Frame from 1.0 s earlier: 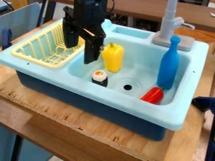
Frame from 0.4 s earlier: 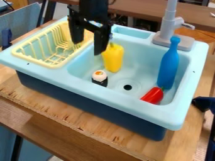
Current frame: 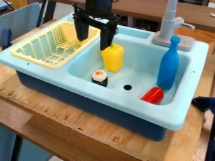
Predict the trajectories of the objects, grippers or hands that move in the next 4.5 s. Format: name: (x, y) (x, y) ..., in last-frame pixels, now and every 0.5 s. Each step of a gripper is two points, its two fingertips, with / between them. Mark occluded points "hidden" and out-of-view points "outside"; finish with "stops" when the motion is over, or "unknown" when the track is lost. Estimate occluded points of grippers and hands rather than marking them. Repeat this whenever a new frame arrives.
yellow bell pepper: (113, 58) (113, 58) (113, 58) (112, 58) (112, 58) (122, 60) (130, 62) (139, 65) (139, 65) (136, 63)
black robot gripper: (82, 40)/(104, 49) (91, 37)/(113, 45) (95, 39)/(114, 46) (99, 43)/(113, 48) (106, 48)/(110, 50) (115, 49)/(119, 51) (121, 51)/(126, 52) (132, 54)/(136, 56) (132, 54)/(137, 56) (117, 50)/(133, 56)

